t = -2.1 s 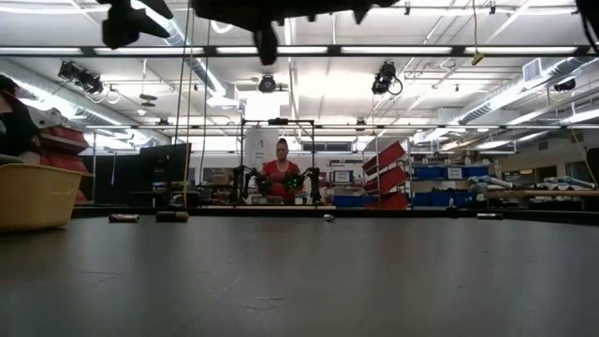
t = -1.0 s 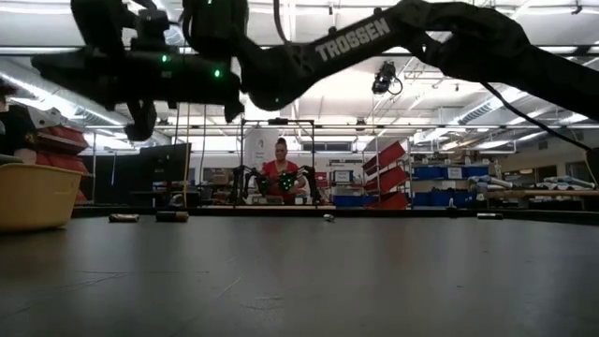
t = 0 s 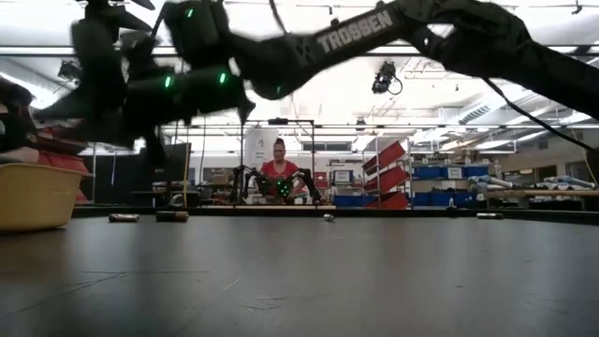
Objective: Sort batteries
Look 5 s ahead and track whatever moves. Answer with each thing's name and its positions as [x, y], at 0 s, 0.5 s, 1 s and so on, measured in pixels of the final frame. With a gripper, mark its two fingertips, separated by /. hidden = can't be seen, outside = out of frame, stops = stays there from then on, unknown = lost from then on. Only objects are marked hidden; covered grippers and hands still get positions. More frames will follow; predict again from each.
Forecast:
robot's left gripper: [152, 34]/[155, 13] [162, 44]/[165, 25] [182, 107]/[186, 92] [211, 120]/[221, 106] [204, 124]/[215, 112] [210, 106]/[219, 95] [202, 117]/[211, 108] [160, 142]/[163, 138] [118, 176]/[116, 175] [119, 188]/[135, 185] [110, 199]/[136, 197]
robot's right gripper: [44, 109]/[61, 126] [204, 99]/[213, 109] [302, 136]/[305, 137] [314, 105]/[315, 105] [311, 90]/[312, 91] [326, 33]/[326, 34] [356, 59]/[356, 60] [379, 57]/[379, 58] [377, 55]/[377, 55] stops

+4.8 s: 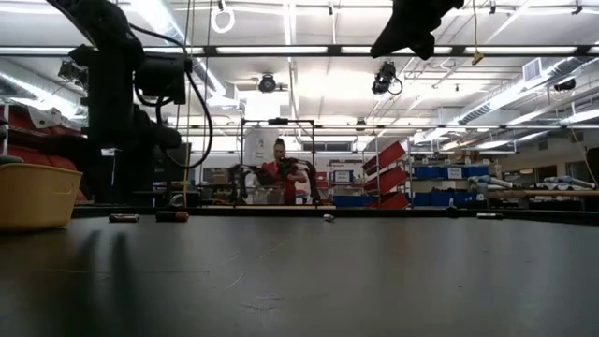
robot's left gripper: [100, 201]/[124, 200] [122, 199]/[150, 194] [122, 198]/[152, 193] [99, 198]/[125, 198] [114, 197]/[127, 196] [172, 186]/[187, 180] [245, 133]/[257, 118] [269, 78]/[275, 58] [269, 75]/[275, 55] [269, 75]/[275, 55] [265, 65]/[270, 43]
robot's right gripper: [373, 54]/[373, 54] [373, 53]/[374, 53] [377, 69]/[377, 70] [358, 54]/[358, 54] [353, 47]/[353, 47] [344, 47]/[344, 47] [344, 46]/[344, 46] [340, 37]/[340, 37] [340, 38]/[340, 38] [340, 37]/[340, 37] [339, 33]/[339, 33]

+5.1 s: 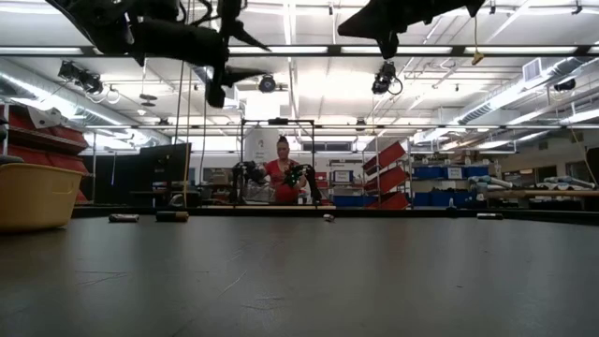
black and copper battery: [172, 216] [172, 216] [172, 216] [172, 216] [172, 216] [172, 216] [171, 217] [170, 217] [182, 183] [184, 102] [82, 95]
robot's left gripper: [267, 71]/[272, 49] [277, 98]/[283, 76] [224, 157]/[236, 143] [178, 170]/[177, 164] [170, 191]/[165, 192] [168, 209]/[162, 212] [160, 221]/[157, 223] [157, 223]/[156, 223] [185, 188]/[186, 189] [179, 109]/[179, 107] [67, 95]/[69, 90]
robot's right gripper: [339, 31]/[339, 31] [340, 33]/[340, 33] [342, 33]/[342, 33] [341, 29]/[341, 29] [340, 19]/[340, 19] [340, 15]/[340, 15] [338, 11]/[338, 11] [338, 11]/[338, 11] [338, 12]/[338, 12] [338, 18]/[338, 18] [339, 32]/[339, 32]

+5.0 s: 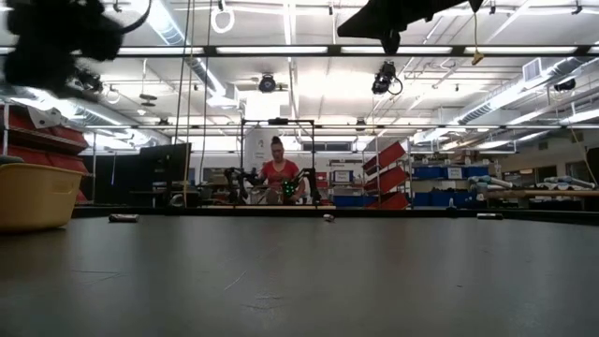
robot's left gripper: [67, 95]/[69, 90] outside [20, 128]/[37, 107] [118, 160]/[131, 153] [124, 190]/[144, 185] [134, 191]/[152, 188] [152, 186]/[154, 184] [128, 195]/[113, 191] [127, 207]/[111, 207] [127, 222]/[111, 223] [126, 225]/[124, 225]
robot's right gripper: [339, 32]/[339, 32] [338, 30]/[338, 31] [337, 27]/[337, 27] [336, 20]/[336, 20] [334, 8]/[334, 8] stops

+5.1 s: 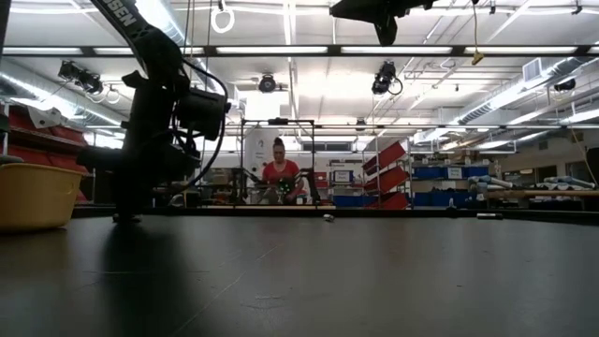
black and silver battery: [126, 219] [160, 196] [261, 99] hidden hidden hidden hidden hidden hidden hidden hidden
robot's left gripper: [126, 225]/[124, 225] [159, 189]/[158, 189] [266, 106]/[266, 105] [304, 37]/[305, 35] [316, 4]/[317, 1] outside [350, 4]/[351, 1] [343, 20]/[349, 6] [315, 34]/[324, 15] [326, 9]/outside outside
robot's right gripper: [334, 11]/[334, 11] [333, 11]/[333, 11] [334, 13]/[335, 17] [335, 4]/[336, 13] [336, 1]/[337, 10] [335, 4]/[337, 13] [337, 14]/[338, 16] [340, 14]/[340, 16] [388, 5]/[387, 8] outside outside

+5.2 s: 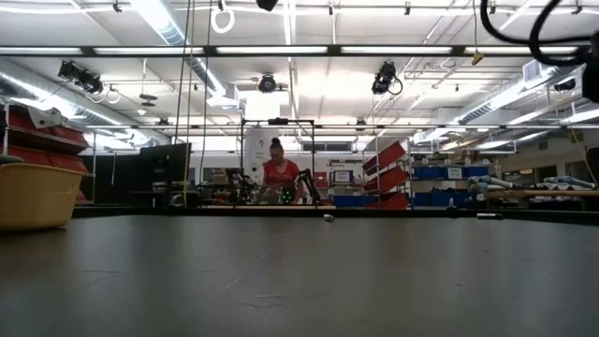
robot's left gripper: outside outside outside [329, 11]/outside [319, 40]/[328, 30] [318, 43]/[327, 31] [320, 45]/[328, 32] [314, 56]/[323, 44] [314, 56]/[323, 44] [314, 56]/[323, 43] [337, 103]/[344, 93]
robot's right gripper: outside outside outside [499, 159]/[502, 165] [447, 165]/[450, 169] [442, 170]/[443, 171] [466, 183]/[466, 183] [466, 167]/[469, 167] [455, 154]/[460, 154] [460, 168]/[464, 169] [449, 149]/[454, 151]

